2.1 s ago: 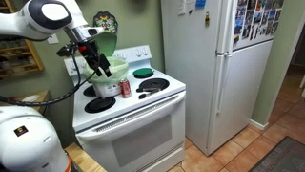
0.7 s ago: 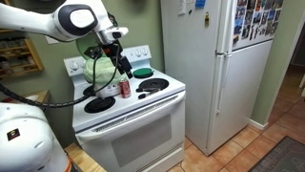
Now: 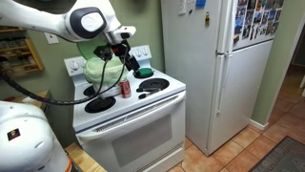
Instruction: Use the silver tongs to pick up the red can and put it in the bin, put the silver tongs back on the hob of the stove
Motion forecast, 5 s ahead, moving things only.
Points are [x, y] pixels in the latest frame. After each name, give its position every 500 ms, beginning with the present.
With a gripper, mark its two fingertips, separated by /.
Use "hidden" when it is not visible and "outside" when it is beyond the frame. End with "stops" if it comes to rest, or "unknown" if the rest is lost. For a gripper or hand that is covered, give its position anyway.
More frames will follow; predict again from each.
gripper: [139, 76]/[131, 71] [146, 84]/[139, 77] [146, 83]/[139, 76] [149, 85]/[143, 78] [160, 93]/[155, 86] [157, 91]/[153, 84] [151, 91]/[147, 85] [150, 90]/[146, 84] [149, 94]/[144, 88] [149, 95]/[144, 89] [152, 93]/[148, 87]

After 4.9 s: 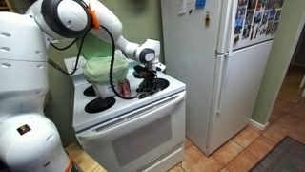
red can: [125, 89] [125, 89] [125, 89] [125, 89] [125, 89] [125, 89] [124, 89] [123, 87] [120, 86] [112, 83] [110, 81]
silver tongs with black tips: [149, 92] [147, 92] [145, 92] [143, 91] [139, 92] [135, 93] [133, 93] [132, 91] [129, 90] [123, 88] [121, 86]
gripper: [152, 94]/[147, 88] [151, 96]/[146, 90] [149, 96]/[145, 90] [144, 95]/[141, 90] [140, 96]/[136, 90] [135, 96]/[132, 91] [133, 96]/[131, 92] [133, 94]/[131, 90] [130, 94]/[128, 90] [123, 91]/[121, 88] [122, 90]/[120, 86]

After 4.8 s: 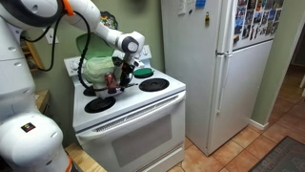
red can: [111, 82] [108, 79] [105, 75] [103, 73] [102, 64] [107, 59] [112, 53] [117, 48] [119, 50] stops
silver tongs with black tips: [122, 87] [119, 84] [116, 81] [115, 79] [114, 71] [119, 65] [124, 59] [129, 54] [129, 57] stops
gripper: [122, 91]/[121, 87] [119, 87]/[119, 84] [115, 85]/[116, 81] [114, 83]/[115, 79] [113, 74]/[115, 70] [116, 69]/[119, 64] [122, 62]/[124, 56] [127, 59]/[129, 53] [127, 61]/[130, 57] stops

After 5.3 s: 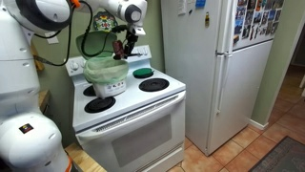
red can: [119, 49] [116, 51] [114, 53] [113, 54] [112, 54] hidden hidden hidden hidden hidden hidden
silver tongs with black tips: [128, 56] [128, 57] [129, 58] [128, 58] [128, 59] [135, 66] [144, 76] [150, 83] stops
gripper: [126, 59]/[129, 56] [127, 59]/[130, 56] [127, 60]/[130, 57] [126, 60]/[129, 58] [126, 61]/[128, 58] [125, 61]/[128, 58] [126, 60]/[127, 59] [129, 60]/[129, 60] [140, 62]/[142, 61] [144, 57]/[144, 52] [136, 55]/[133, 50]

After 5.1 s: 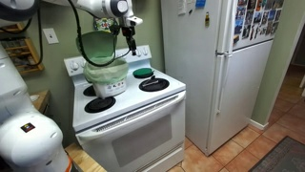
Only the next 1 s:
gripper: [135, 55]/[132, 51] [130, 54]/[125, 50] [125, 52]/[119, 47]

